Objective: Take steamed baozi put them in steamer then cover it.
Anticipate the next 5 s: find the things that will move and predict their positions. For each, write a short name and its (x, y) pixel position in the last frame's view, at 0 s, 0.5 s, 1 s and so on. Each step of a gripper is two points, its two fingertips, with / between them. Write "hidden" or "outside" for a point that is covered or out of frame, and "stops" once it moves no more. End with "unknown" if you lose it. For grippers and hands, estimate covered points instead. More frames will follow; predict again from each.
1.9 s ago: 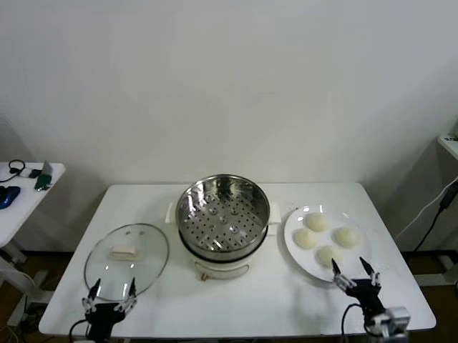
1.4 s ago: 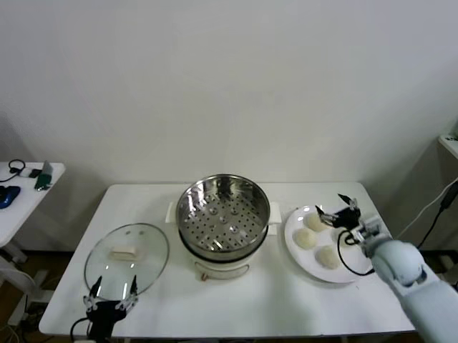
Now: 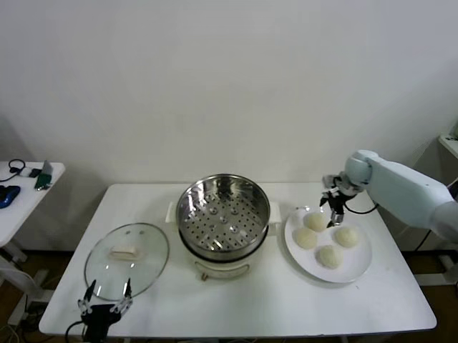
white baozi: (317, 222) (315, 221) (309, 204) (278, 179) (234, 185) (225, 200) (222, 202) stops
right gripper: (320, 207)/(327, 227) (315, 211)/(320, 230) (307, 195)/(312, 212) (273, 170)/(284, 186) (225, 176)/(246, 187) (214, 190)/(239, 197) (220, 188)/(249, 199) (270, 177)/(294, 195) (300, 193)/(316, 216) (312, 222)/(319, 246) (305, 221)/(310, 244)

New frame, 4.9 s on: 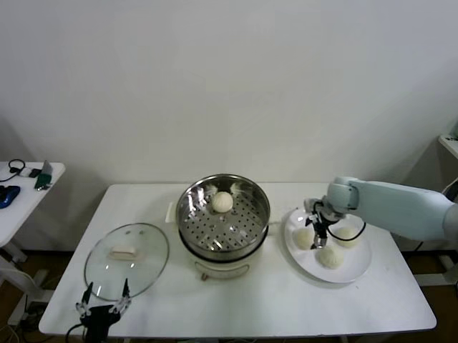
white baozi: (305, 238) (304, 213) (303, 188) (245, 184) (211, 207) (202, 217) stops
right gripper: (306, 226)/(311, 249) (304, 202)/(308, 223) (303, 178)/(306, 198) (245, 173)/(250, 194) (208, 200)/(216, 217) (195, 214)/(209, 230) (232, 200)/(245, 223) (296, 202)/(306, 228) (333, 232)/(344, 258) (332, 241)/(341, 266) (327, 242)/(334, 264)

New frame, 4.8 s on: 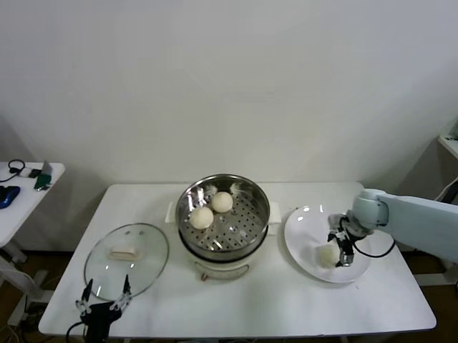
white baozi: (329, 256) (326, 252) (305, 208) (272, 192) (238, 219) (224, 235) stops
right gripper: (328, 242)/(336, 266) (325, 242)/(331, 262) (301, 198)/(313, 216) (263, 180)/(283, 196) (226, 209)/(251, 218) (211, 226)/(238, 232) (203, 228)/(238, 234) (257, 184)/(283, 199) (332, 188)/(348, 211) (346, 215)/(357, 238) (341, 224)/(351, 247)

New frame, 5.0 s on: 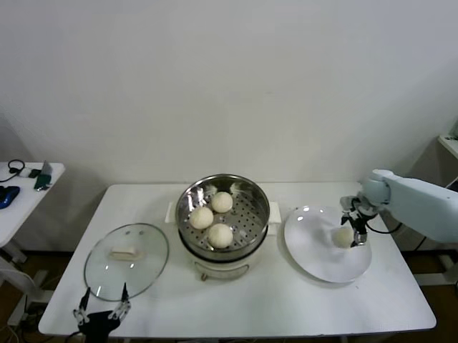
white baozi: (345, 237) (337, 216) (325, 201) (296, 207) (267, 213) (243, 217) stops
left gripper: (89, 287)/(125, 282) (91, 283)/(126, 279) (92, 281)/(127, 277) (91, 281)/(126, 276) (89, 281)/(125, 276) (88, 280)/(124, 275) (88, 278)/(124, 273) (91, 270)/(127, 267) (94, 260)/(130, 259) (96, 253)/(132, 256) (84, 247)/(119, 255)
right gripper: (341, 224)/(351, 247) (333, 205)/(342, 225) (321, 191)/(328, 210) (292, 196)/(299, 216) (262, 202)/(270, 222) (238, 202)/(248, 223) (237, 185)/(251, 204) (254, 139)/(249, 161) (305, 126)/(285, 142) (348, 178)/(323, 186) (359, 237)/(330, 241)

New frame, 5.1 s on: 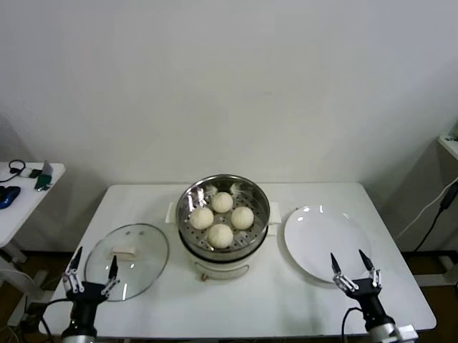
glass lid with white handle: (127, 262) (127, 262) (127, 262) (127, 262) (126, 262) (121, 260) (110, 243) (114, 210) (165, 202) (208, 204) (221, 208)
left gripper: (82, 246)/(115, 254) (103, 249)/(120, 262) (112, 244)/(122, 260) (114, 239)/(121, 256) (117, 237)/(120, 253) (116, 240)/(117, 249) (102, 222)/(102, 231) (101, 186)/(102, 196) (155, 176)/(156, 186) (200, 178)/(201, 188) (216, 182)/(216, 192)
right gripper: (359, 249)/(331, 252) (355, 271)/(326, 272) (355, 281)/(325, 280) (354, 283)/(324, 282) (352, 283)/(322, 283) (353, 281)/(322, 280) (354, 276)/(323, 275) (353, 269)/(321, 270) (352, 267)/(319, 268) (353, 270)/(321, 271) (356, 272)/(324, 273)

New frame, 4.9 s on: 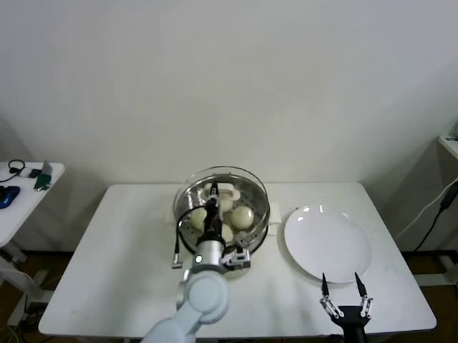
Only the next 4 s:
left gripper: (215, 180)/(215, 190) (220, 187)/(220, 197) (219, 186)/(220, 197) (220, 185)/(220, 201) (201, 187)/(208, 205) (176, 190)/(192, 210) (145, 200)/(171, 216) (116, 230)/(147, 235) (103, 255)/(135, 256)
right gripper: (356, 272)/(323, 272) (356, 274)/(325, 274) (356, 274)/(324, 273) (356, 273)/(324, 273) (353, 270)/(321, 271) (349, 267)/(318, 268) (347, 264)/(316, 265) (349, 265)/(318, 265) (350, 266)/(320, 266)

